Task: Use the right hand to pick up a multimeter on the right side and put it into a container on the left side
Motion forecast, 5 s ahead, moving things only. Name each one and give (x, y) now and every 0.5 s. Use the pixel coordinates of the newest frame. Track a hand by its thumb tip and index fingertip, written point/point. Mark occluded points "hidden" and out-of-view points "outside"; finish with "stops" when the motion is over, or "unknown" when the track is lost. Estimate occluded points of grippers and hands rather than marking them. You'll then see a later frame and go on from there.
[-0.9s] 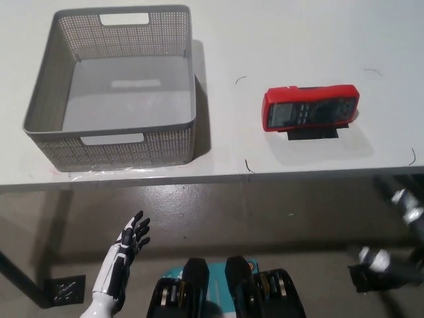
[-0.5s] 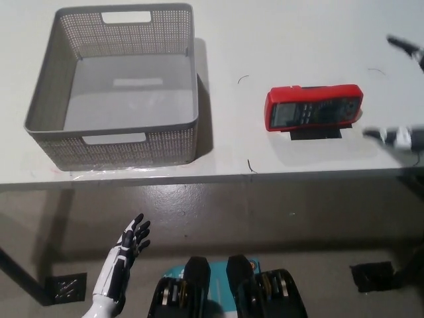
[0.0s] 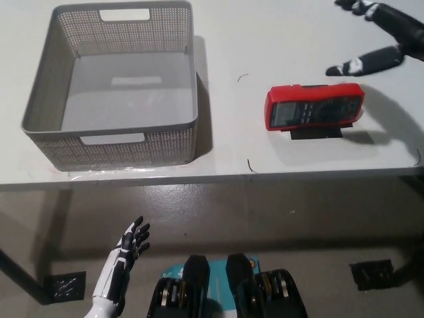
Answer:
red multimeter: (313, 107) (313, 107) (313, 107) (313, 107) (315, 107) (312, 102) (324, 89) (339, 79) (308, 71) (213, 27) (148, 23)
left hand: (129, 234)/(141, 217) (129, 234)/(141, 217) (130, 232)/(141, 215) (130, 231)/(143, 214) (131, 231)/(144, 213) (133, 230)/(145, 212) (132, 229)/(145, 211) (132, 228)/(144, 211) (131, 230)/(144, 212) (134, 233)/(146, 216) (137, 233)/(150, 215)
right hand: (327, 72)/(336, 2) (289, 90)/(303, 49) (282, 86)/(292, 42) (300, 104)/(304, 64) (310, 120)/(312, 82) (309, 116)/(312, 85) (318, 98)/(327, 76) (331, 83)/(346, 70) (304, 70)/(321, 66) (214, 18)/(228, 20) (147, 11)/(163, 12)

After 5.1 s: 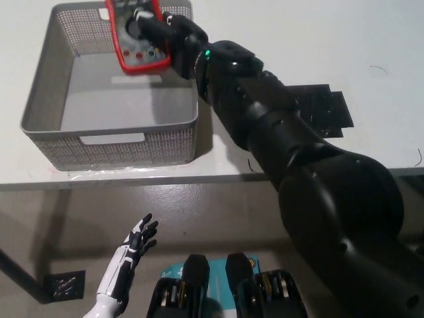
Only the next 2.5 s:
red multimeter: (136, 24) (131, 84) (122, 118) (117, 125) stops
left hand: (138, 233)/(150, 215) (145, 231)/(158, 212) (151, 231)/(163, 212) (151, 235)/(162, 216) (149, 242)/(162, 222) (150, 247)/(162, 229)
right hand: (135, 13)/(151, 13) (125, 62)/(142, 39) (115, 81)/(137, 41) outside (262, 1)/(291, 0) (299, 111)/(326, 70)

